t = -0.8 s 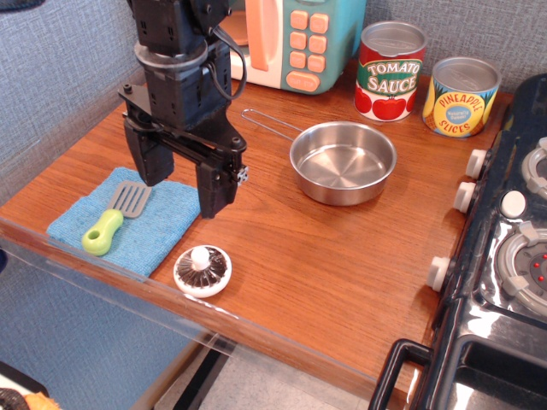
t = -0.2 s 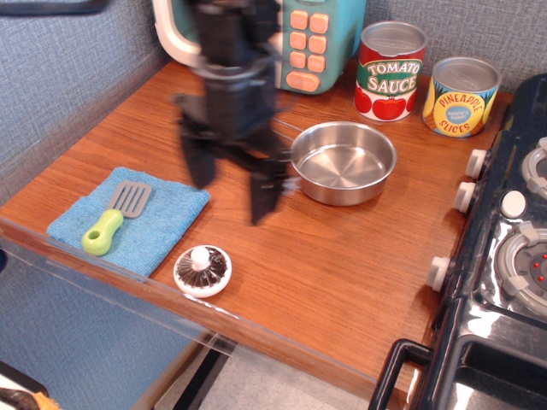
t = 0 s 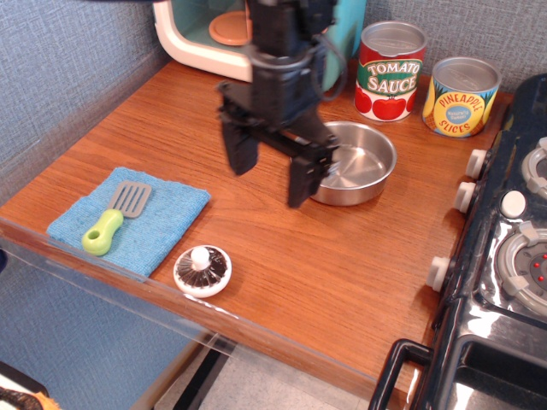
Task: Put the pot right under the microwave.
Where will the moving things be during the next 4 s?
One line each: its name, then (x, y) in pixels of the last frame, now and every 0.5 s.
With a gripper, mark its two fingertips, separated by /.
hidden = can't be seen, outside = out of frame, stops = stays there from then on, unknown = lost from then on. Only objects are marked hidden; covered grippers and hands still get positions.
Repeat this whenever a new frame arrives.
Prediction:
silver pot with wire handle: (341, 161) (341, 161) (341, 161) (307, 133) (273, 104) (238, 84) (204, 100) (198, 115) (209, 128)
black robot gripper: (242, 172)/(297, 204) (319, 165)/(374, 191) (360, 184)/(403, 206) (332, 148)/(365, 168) (304, 112)/(327, 131) (273, 87)/(288, 104) (231, 105)/(247, 119) (218, 124)/(240, 141) (224, 143)/(256, 166)

